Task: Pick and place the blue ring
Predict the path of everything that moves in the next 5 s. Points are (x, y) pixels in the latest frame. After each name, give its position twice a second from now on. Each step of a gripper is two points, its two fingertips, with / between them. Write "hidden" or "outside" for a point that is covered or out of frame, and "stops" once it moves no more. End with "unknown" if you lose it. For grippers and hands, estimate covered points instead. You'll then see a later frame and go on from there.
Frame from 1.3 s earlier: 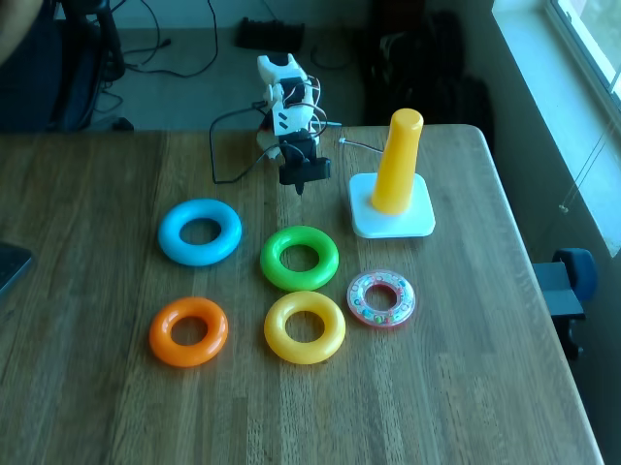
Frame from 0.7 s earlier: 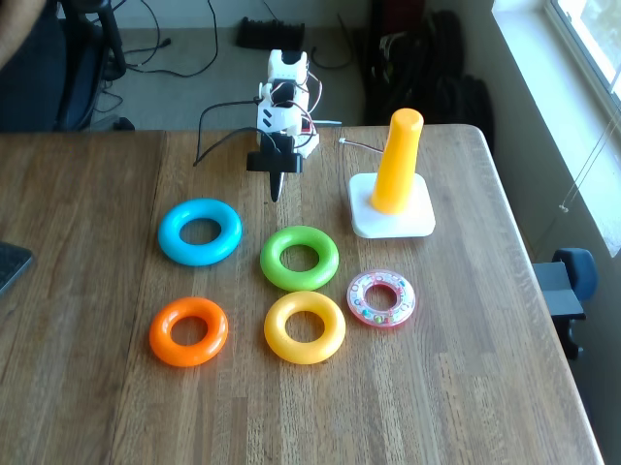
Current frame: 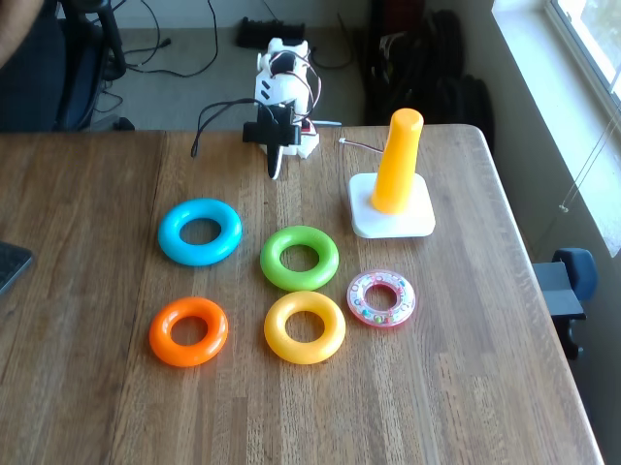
blue ring: (200, 232) (197, 236) (193, 241) (190, 245) (184, 244) (177, 244) (172, 168) (261, 134) (351, 101) (384, 92) (397, 101)
robot gripper: (272, 178)/(275, 179) (245, 194)/(253, 190) (217, 211)/(231, 201) (190, 227)/(210, 212) (187, 240)/(211, 216) (192, 243)/(208, 220) (186, 163)/(203, 169) (264, 129)/(268, 134) (342, 96)/(333, 100) (372, 92)/(359, 93) (385, 103)/(369, 99)

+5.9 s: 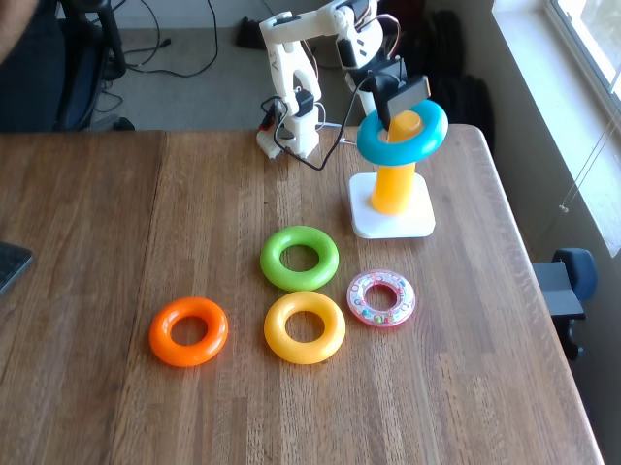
blue ring: (402, 133) (395, 177) (392, 195) stops
robot gripper: (389, 131)/(374, 123) (386, 133)/(364, 124) (389, 126)/(364, 121) (368, 112)/(351, 114) (318, 67)/(317, 87) (300, 29)/(304, 65) (309, 118)/(307, 141) (312, 180)/(306, 192) (310, 198)/(304, 203) (305, 202)/(299, 200) (296, 202)/(291, 198)

